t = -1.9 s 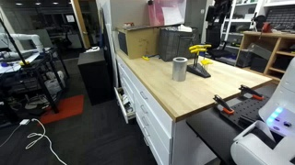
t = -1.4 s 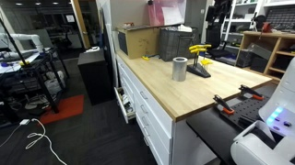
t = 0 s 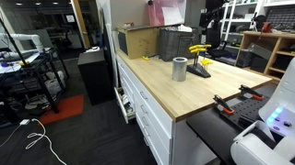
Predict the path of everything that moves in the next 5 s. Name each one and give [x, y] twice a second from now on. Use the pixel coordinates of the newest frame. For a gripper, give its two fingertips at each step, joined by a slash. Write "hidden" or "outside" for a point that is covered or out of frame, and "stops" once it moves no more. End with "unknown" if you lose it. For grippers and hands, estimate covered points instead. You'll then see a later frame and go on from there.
large yellow T-handle hex key: [204, 54] [204, 54] [204, 54] [204, 54] [204, 54] [204, 54] [204, 54] [204, 54] [204, 54] [203, 52] [201, 48]
gripper: [214, 30]/[204, 35] [215, 35]/[203, 39] [216, 41]/[202, 42] [215, 41]/[201, 42] [214, 41]/[199, 42] [210, 44]/[197, 44] [213, 46]/[200, 46] [211, 47]/[200, 45] [208, 49]/[204, 48] [205, 47]/[203, 47] [205, 41]/[203, 40]

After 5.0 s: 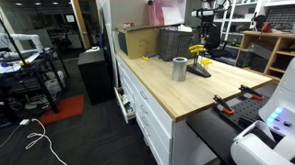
large yellow T-handle hex key: [201, 48] [200, 40] [198, 34] [193, 29] [188, 28] [184, 36] [183, 44] [183, 50] [181, 52] [181, 54] [181, 58]
gripper: [205, 41]/[203, 40] [203, 34]/[201, 34] [201, 28]/[198, 28] [195, 22]/[192, 22] [190, 22]/[187, 22] [186, 30]/[184, 30] [184, 39]/[182, 39] [185, 44]/[183, 44] [183, 45]/[180, 46] [182, 48]/[180, 48] [182, 48]/[177, 50]

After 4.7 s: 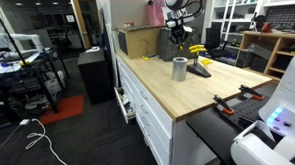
large yellow T-handle hex key: [180, 55] [181, 61] stops
gripper: [181, 49]/[179, 49] [184, 47]/[175, 50] [186, 43]/[173, 45] [193, 38]/[180, 37] [204, 44]/[191, 43] [207, 51]/[195, 50] [210, 56]/[198, 55] [211, 57]/[200, 57] stops

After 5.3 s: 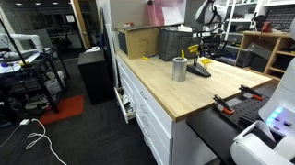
small yellow T-handle hex key: [205, 65] [205, 65] [205, 65] [205, 65] [205, 65] [205, 64] [205, 61] [206, 55] [202, 49] [195, 46] [190, 47]
gripper: [210, 58]/[201, 58] [209, 61]/[202, 60] [206, 61]/[204, 61] [207, 61]/[204, 61] [207, 60]/[204, 60] [206, 60]/[204, 60] [207, 56]/[205, 56] [210, 48]/[208, 48] [205, 43]/[203, 43] [198, 40]/[195, 40] [191, 42]/[189, 42]

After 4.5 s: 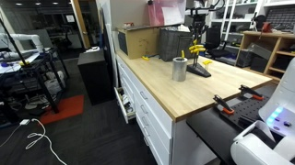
small yellow T-handle hex key: [195, 46] [190, 47] [186, 48] [184, 51] [184, 56] [183, 61] stops
gripper: [197, 41]/[195, 41] [191, 41]/[188, 41] [188, 41]/[186, 42] [186, 44]/[184, 45] [186, 51]/[183, 51] [186, 56]/[184, 56] [193, 54]/[183, 54] [206, 50]/[193, 50] [209, 55]/[196, 55] [209, 61]/[198, 60] [209, 64]/[202, 63]

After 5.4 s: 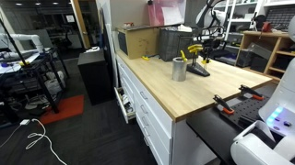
small yellow T-handle hex key: [205, 66] [205, 66] [205, 65] [204, 64] [204, 59] [203, 54] [198, 49] [191, 44] [186, 45] [184, 48] [185, 50]
gripper: [207, 63]/[204, 63] [207, 63]/[203, 62] [206, 61]/[203, 61] [205, 60]/[204, 60] [205, 55]/[204, 55] [206, 50]/[204, 49] [200, 42]/[198, 42] [193, 37]/[191, 37] [188, 38]/[186, 38] [185, 42]/[184, 42] [188, 44]/[186, 44]

